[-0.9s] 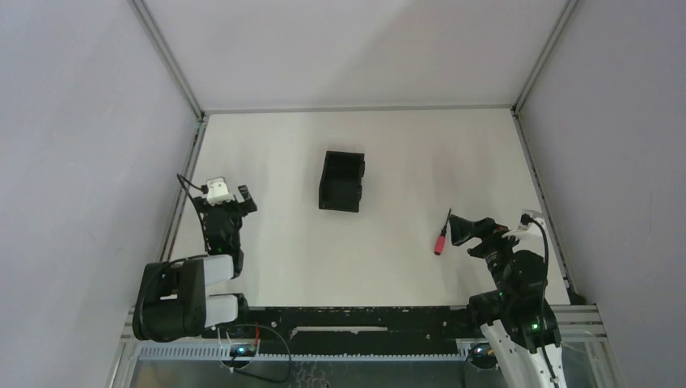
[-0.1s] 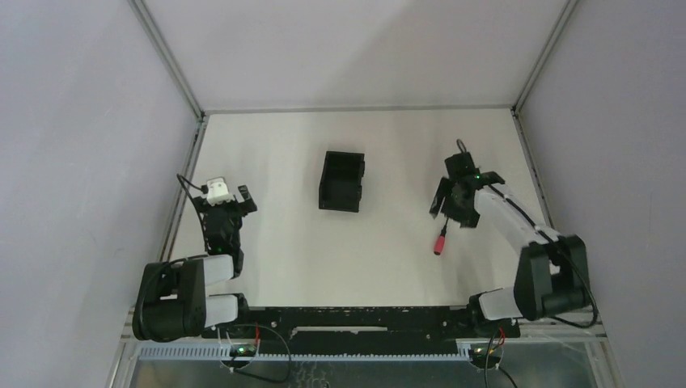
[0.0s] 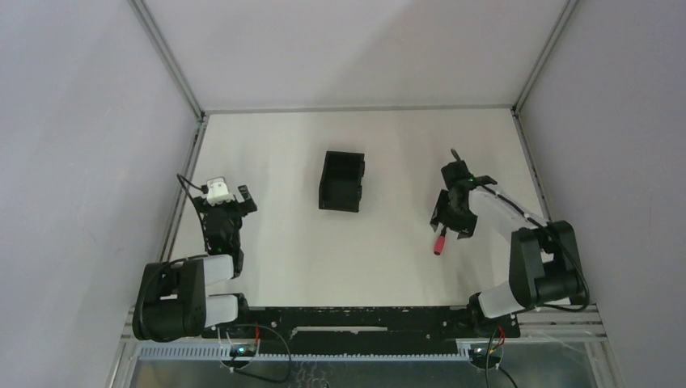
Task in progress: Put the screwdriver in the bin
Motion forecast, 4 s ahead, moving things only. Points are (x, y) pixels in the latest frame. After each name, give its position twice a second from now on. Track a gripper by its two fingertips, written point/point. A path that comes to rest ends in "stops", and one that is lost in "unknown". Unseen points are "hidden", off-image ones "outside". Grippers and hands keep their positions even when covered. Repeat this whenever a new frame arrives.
red-handled screwdriver: (443, 234) (444, 234) (447, 179) (377, 161) (342, 173) (342, 186) stops
right gripper: (434, 229)/(460, 237) (440, 236)/(448, 238) (443, 179)/(451, 182) (373, 165)/(381, 165) (339, 177)/(347, 175) (337, 185)/(348, 181) (335, 169)/(357, 165) (372, 199)/(394, 198) (402, 236)/(423, 239)

